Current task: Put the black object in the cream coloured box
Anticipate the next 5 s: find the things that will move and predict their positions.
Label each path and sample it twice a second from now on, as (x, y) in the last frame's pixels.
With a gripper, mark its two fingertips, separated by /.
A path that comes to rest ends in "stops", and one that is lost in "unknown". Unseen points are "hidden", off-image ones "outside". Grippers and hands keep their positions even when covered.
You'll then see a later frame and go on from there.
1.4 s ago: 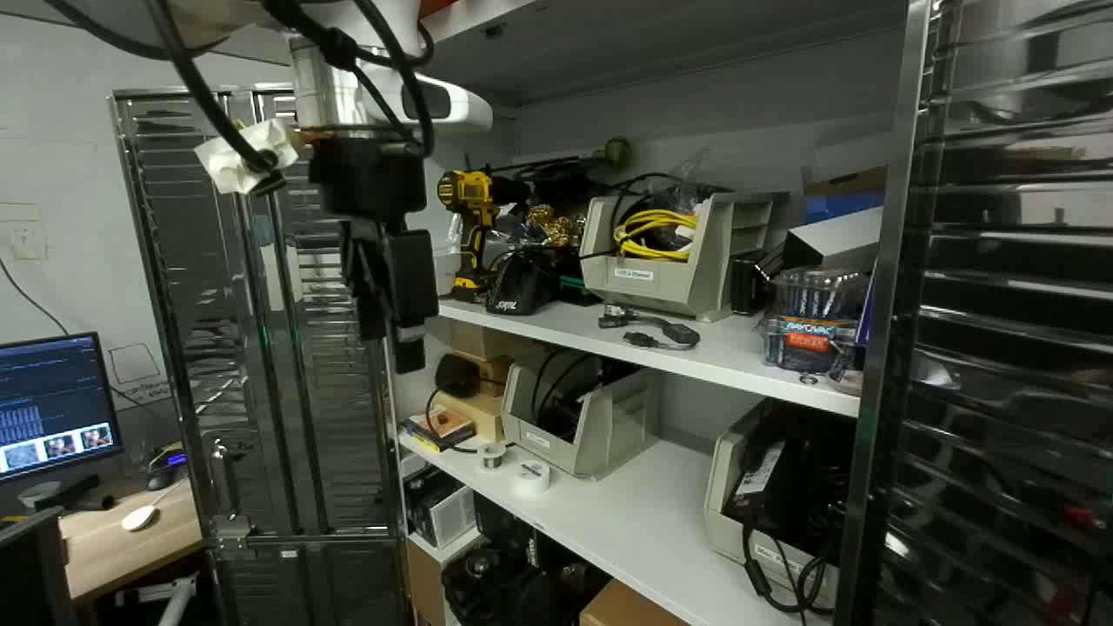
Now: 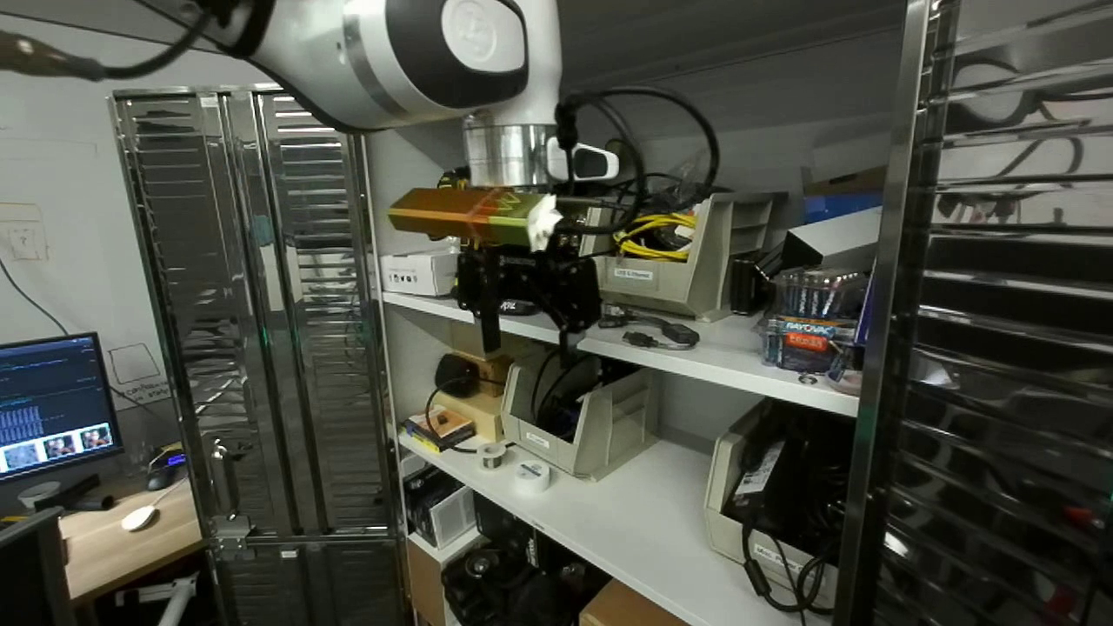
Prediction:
black cable adapter: (652, 327) (652, 327) (652, 327) (652, 327) (652, 327) (649, 329) (630, 325) (610, 320) (577, 318) (574, 300) (580, 259)
gripper: (570, 365)/(498, 352) (638, 310)/(563, 318) (683, 309)/(616, 325) (708, 314)/(644, 331) (699, 334)/(650, 344) (690, 336)/(667, 340) (688, 334)/(665, 339) (648, 314)/(625, 320) (610, 317)/(586, 322) (606, 312)/(584, 314) (595, 266)/(574, 265)

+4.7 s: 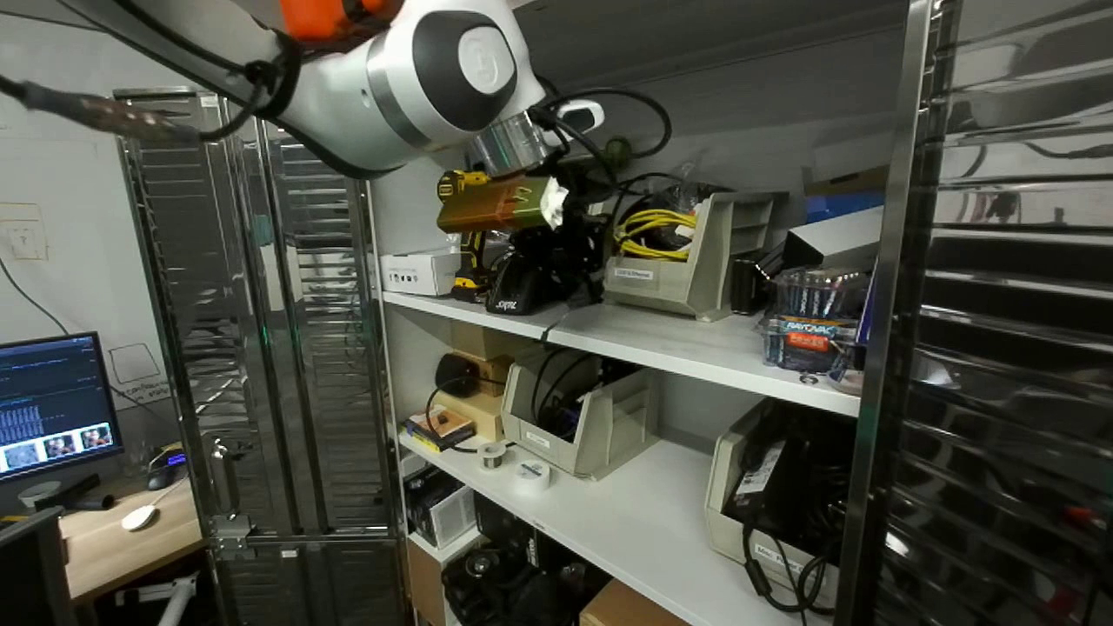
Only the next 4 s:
black cable adapter: (572, 292) (588, 231) (623, 176) (658, 181) (686, 191) (670, 223) stops
gripper: (599, 295)/(577, 296) (601, 232)/(582, 229) (633, 181)/(618, 174) (675, 158)/(661, 152) (694, 180)/(674, 170) (676, 171)/(646, 154) (655, 180)/(627, 168) (592, 229)/(565, 219) (506, 272)/(472, 255)

